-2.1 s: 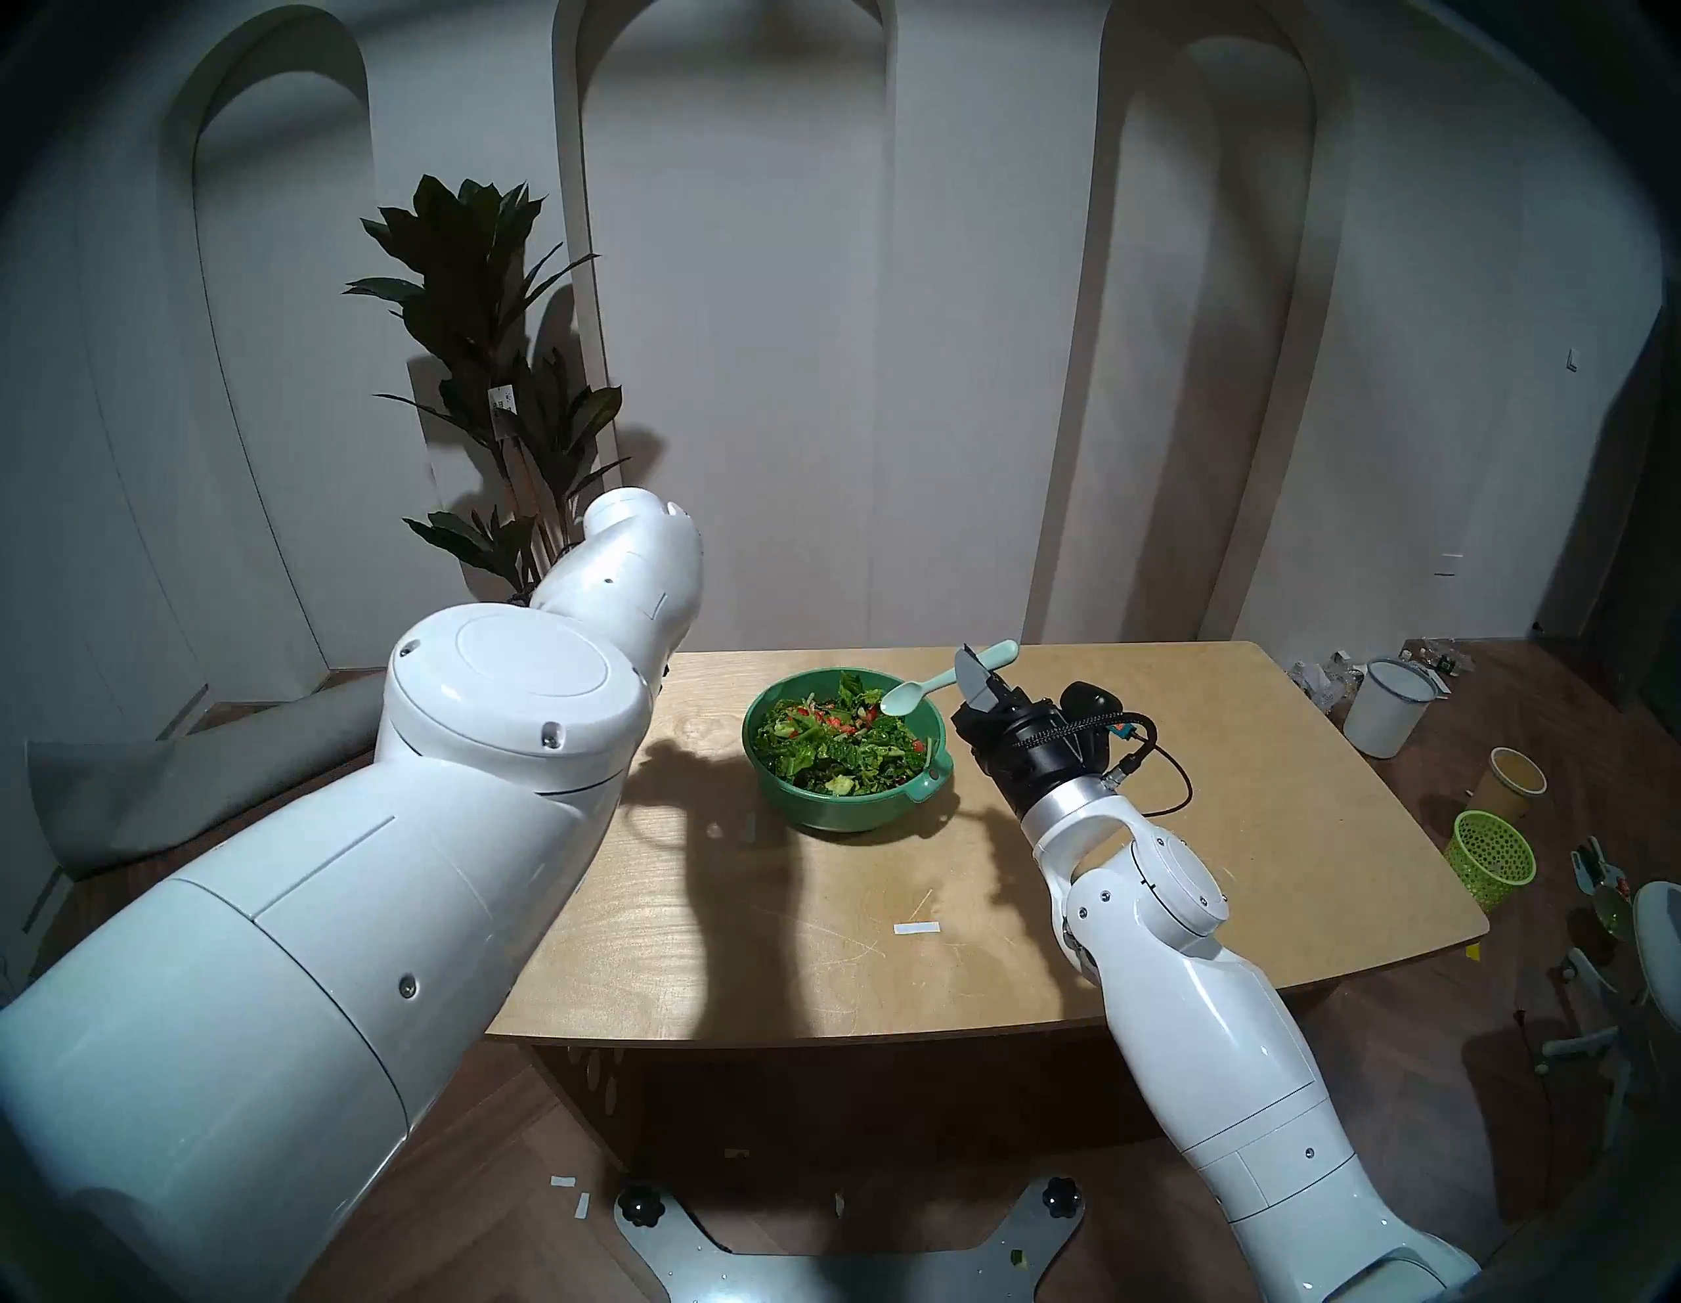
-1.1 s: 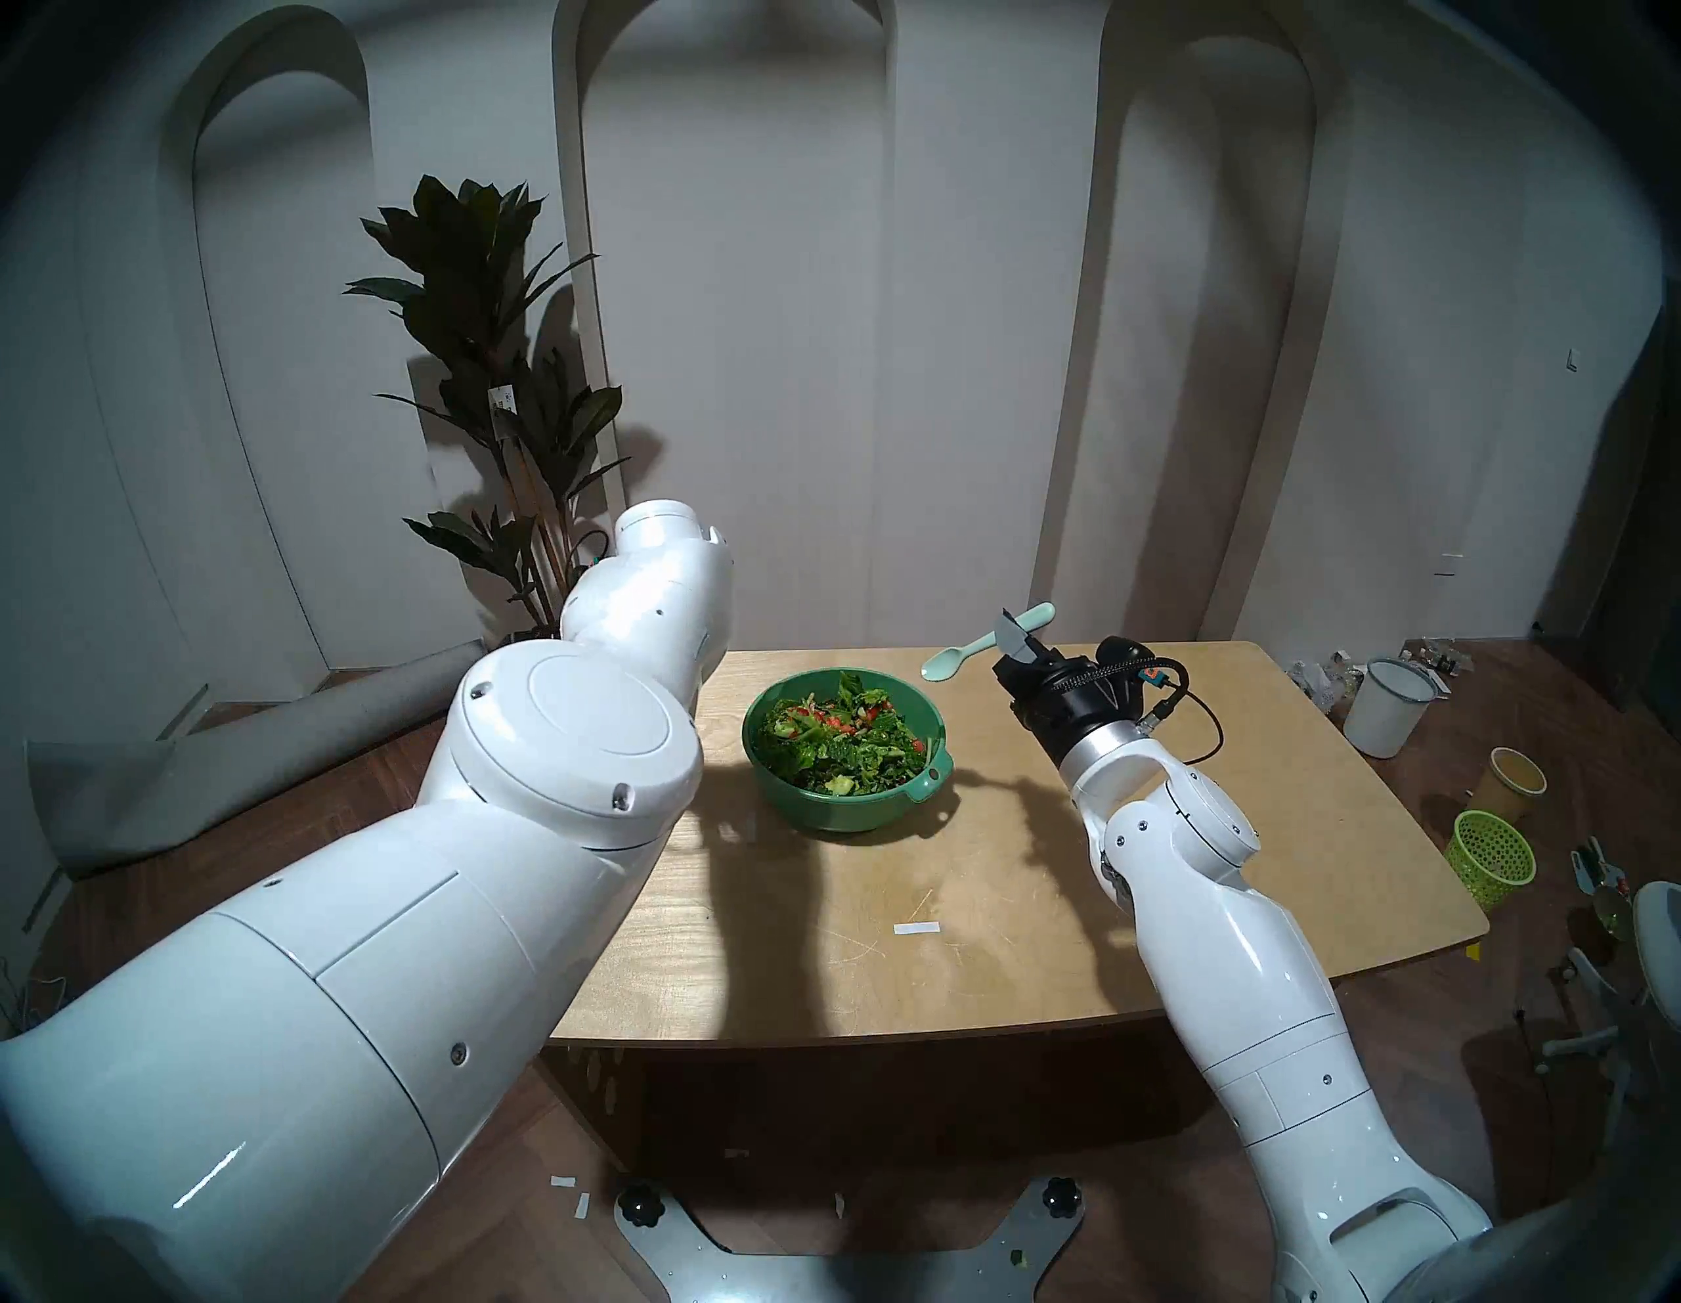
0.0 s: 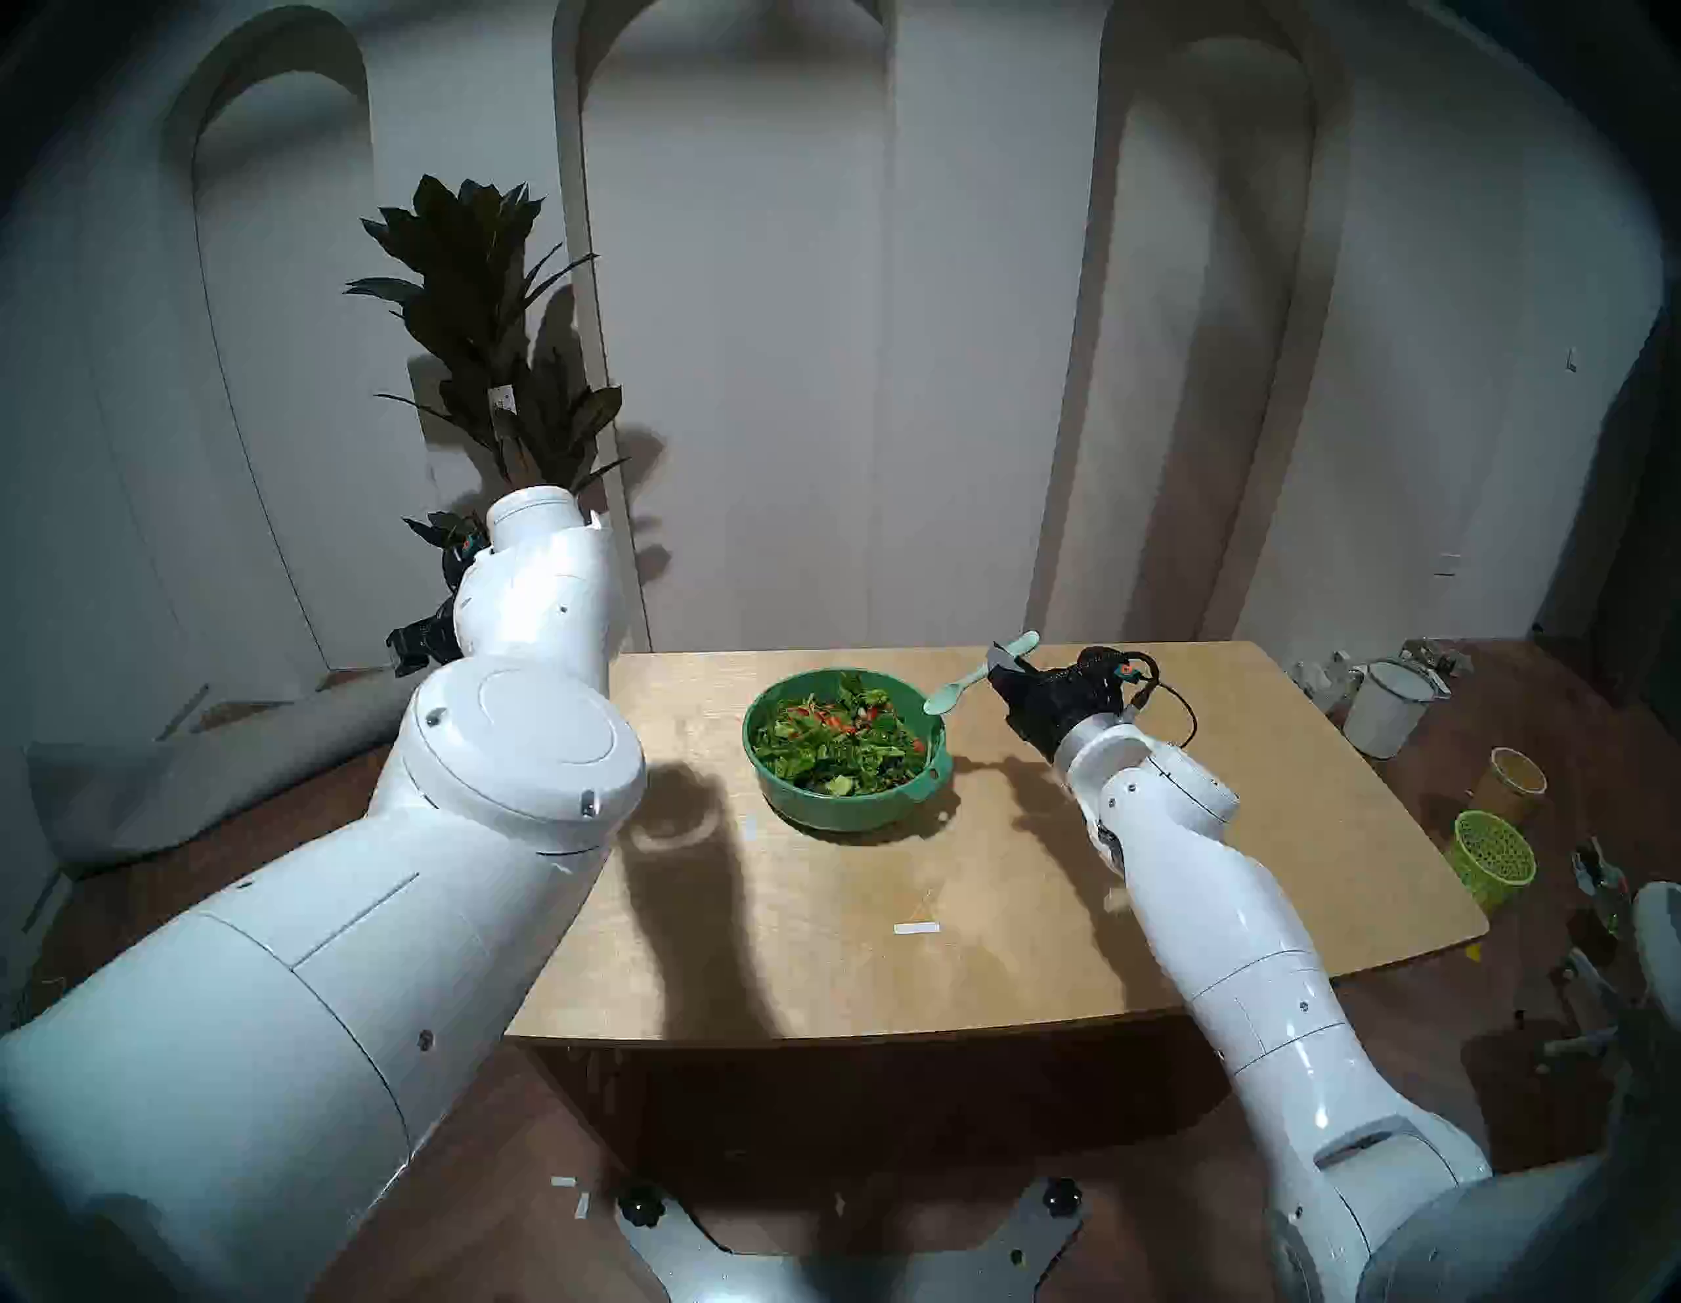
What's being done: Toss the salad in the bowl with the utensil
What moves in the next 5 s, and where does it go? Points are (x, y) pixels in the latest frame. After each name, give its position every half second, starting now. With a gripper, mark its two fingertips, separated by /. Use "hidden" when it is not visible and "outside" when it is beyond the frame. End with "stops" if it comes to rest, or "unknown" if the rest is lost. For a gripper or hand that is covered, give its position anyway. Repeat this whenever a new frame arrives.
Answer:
mint green spoon: (980, 672) (964, 687) (948, 701) (932, 715) (927, 707) (920, 668) (932, 609) (946, 587) (940, 592) (938, 611) (943, 640)
robot's left gripper: (389, 677)/(458, 665) (400, 688)/(467, 667) (420, 696)/(483, 667) (446, 707)/(505, 674) (455, 710)/(513, 674) (454, 693)/(511, 656) (453, 674)/(510, 636) (477, 695)/(546, 679) (445, 646)/(520, 661) (436, 676)/(511, 686) (472, 675)/(540, 689)
robot's right gripper: (979, 650)/(978, 649) (944, 663)/(943, 662) (931, 686)/(929, 685) (924, 700)/(922, 699) (917, 693)/(916, 692) (912, 649)/(910, 649) (921, 578)/(920, 577) (938, 559)/(937, 559) (931, 569)/(929, 569) (920, 573)/(918, 574) (931, 617)/(930, 617)

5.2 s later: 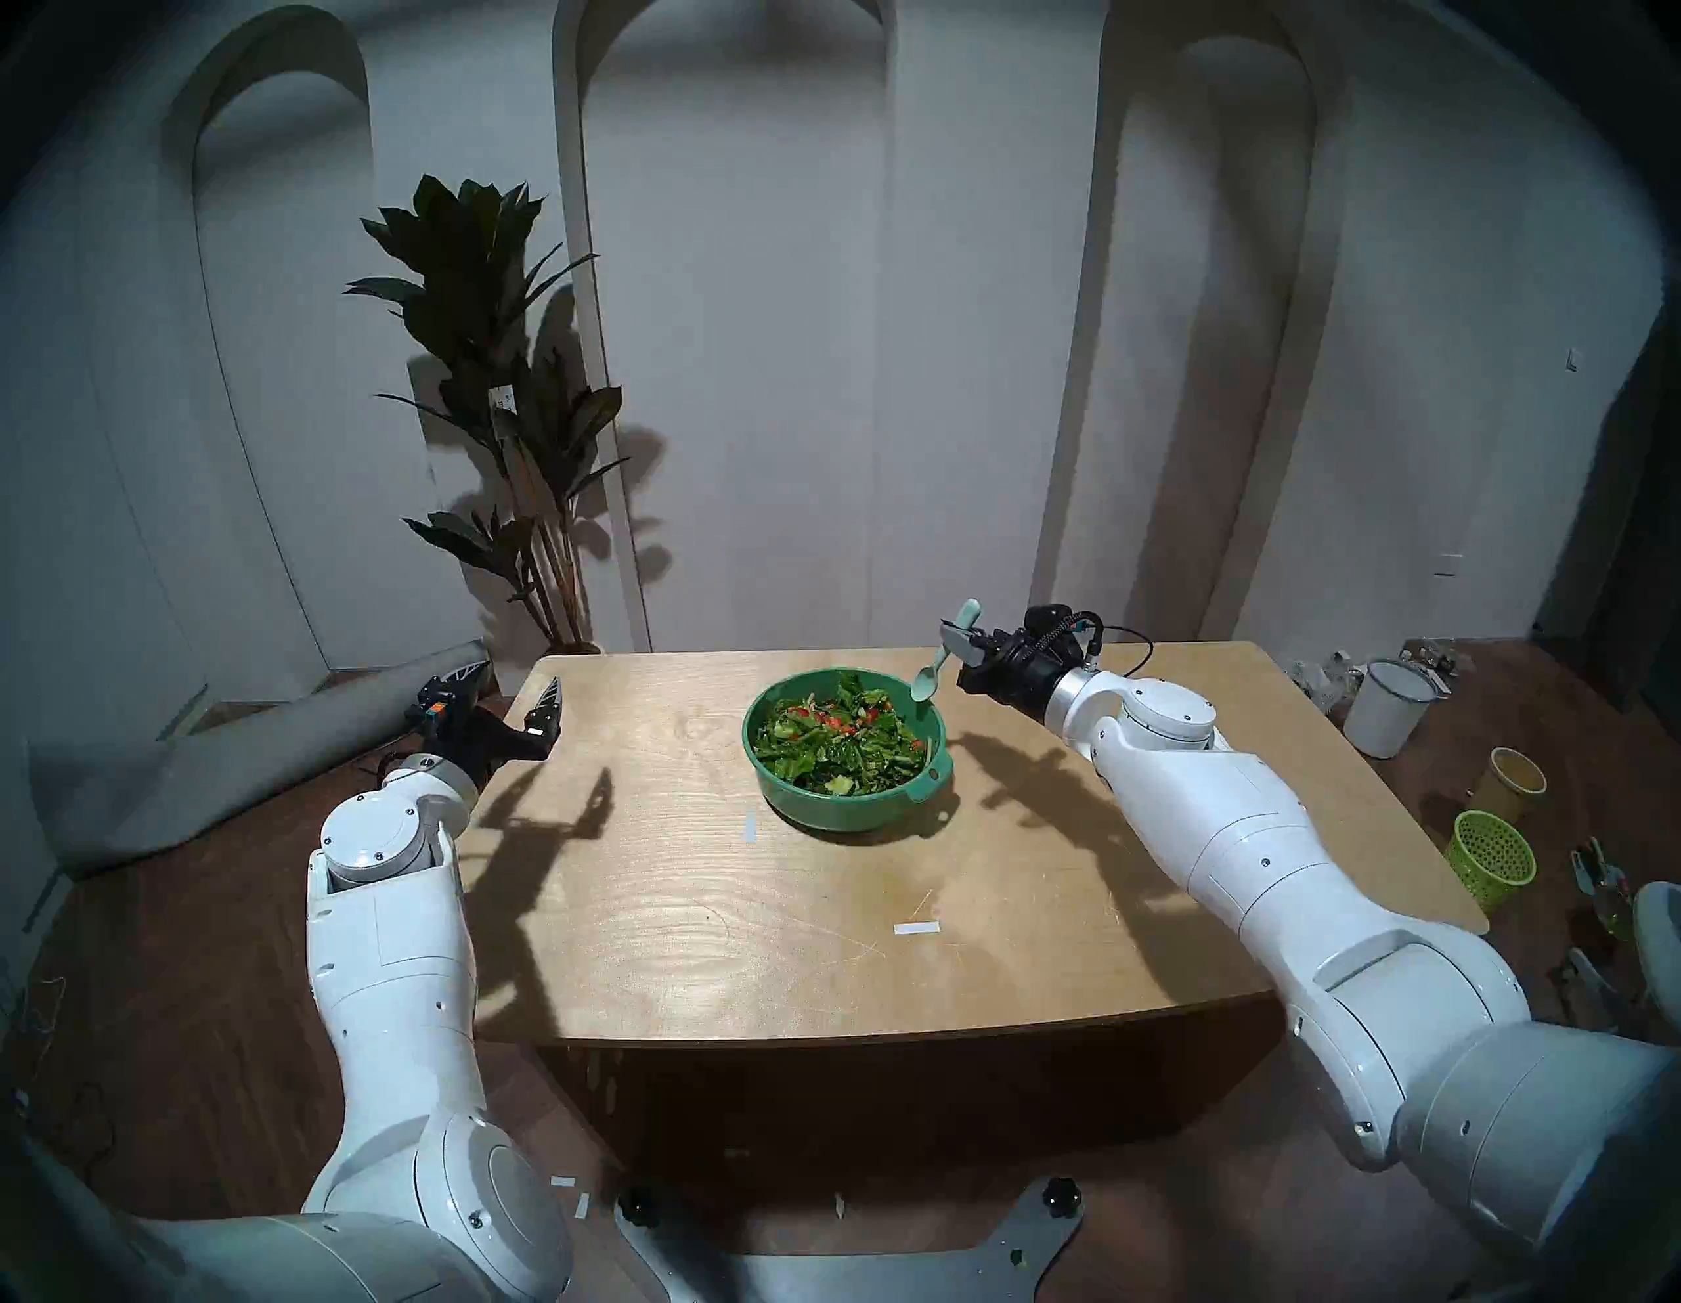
mint green spoon: (946, 651) (932, 651) (951, 712) stops
robot's right gripper: (931, 627)/(929, 628) (921, 628)/(920, 629) (943, 694)/(941, 694) (949, 692)/(947, 693) (936, 703)/(935, 703) (944, 713)/(942, 713) (940, 708)/(938, 707) (946, 702)/(945, 702) (981, 704)/(934, 696) (987, 699)/(938, 691) (1000, 697)/(951, 685)

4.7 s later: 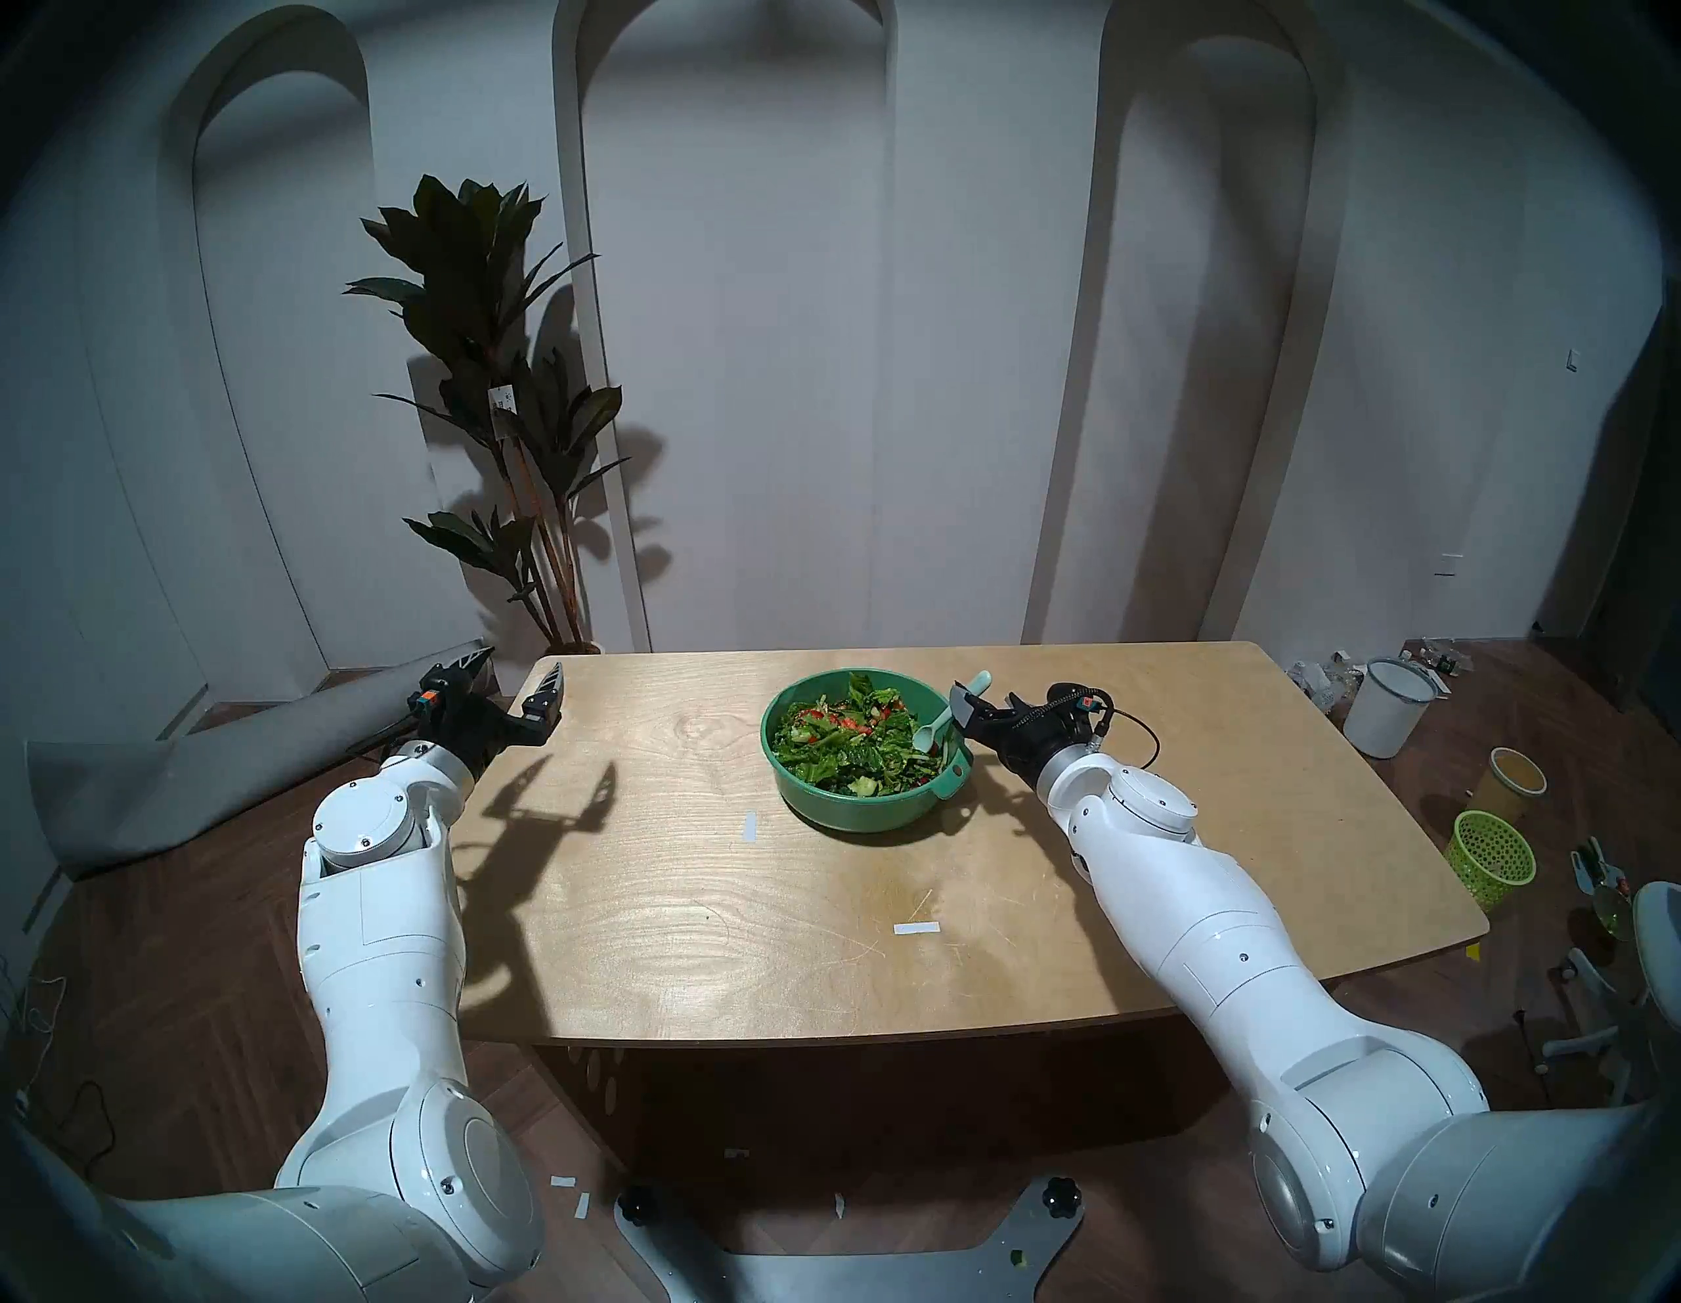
mint green spoon: (951, 712) (956, 712) (953, 710) (949, 708) (946, 707) (937, 747) stops
robot's right gripper: (993, 697)/(944, 687) (1001, 696)/(952, 685) (1018, 696)/(969, 686) (1008, 690)/(959, 685) (991, 671)/(940, 670) (993, 650)/(942, 647) (1002, 610)/(951, 607) (1094, 463)/(1031, 469) (1286, 419)/(1210, 433) (1316, 579)/(1245, 578) (1343, 651)/(1272, 642)

